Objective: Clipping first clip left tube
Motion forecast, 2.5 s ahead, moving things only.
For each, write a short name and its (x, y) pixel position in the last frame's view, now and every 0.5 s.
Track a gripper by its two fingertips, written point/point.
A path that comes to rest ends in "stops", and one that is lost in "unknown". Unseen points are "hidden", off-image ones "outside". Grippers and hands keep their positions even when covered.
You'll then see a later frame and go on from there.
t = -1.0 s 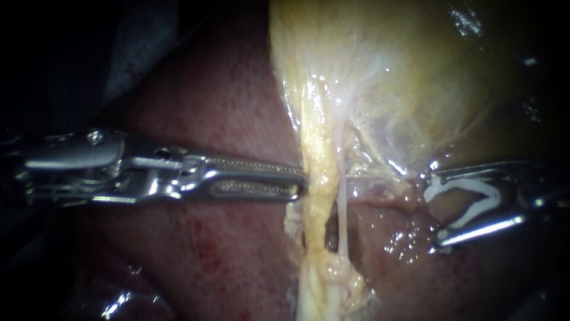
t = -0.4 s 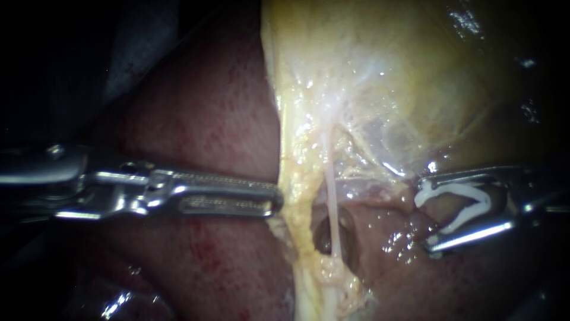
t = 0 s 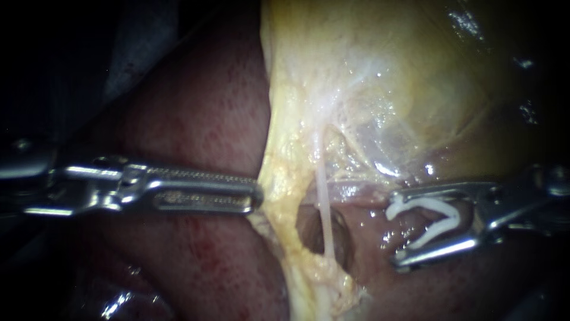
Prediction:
white surgical clip: (425, 226) (370, 233) (331, 242) (314, 249) (301, 262) (290, 272)
left gripper: (261, 186)/(257, 203) (264, 193)/(260, 210) stops
right gripper: (390, 198)/(394, 264) (337, 207)/(334, 269) (304, 212)/(294, 276) (295, 219)/(281, 284) (281, 235)/(267, 296) (269, 244)/(256, 300)

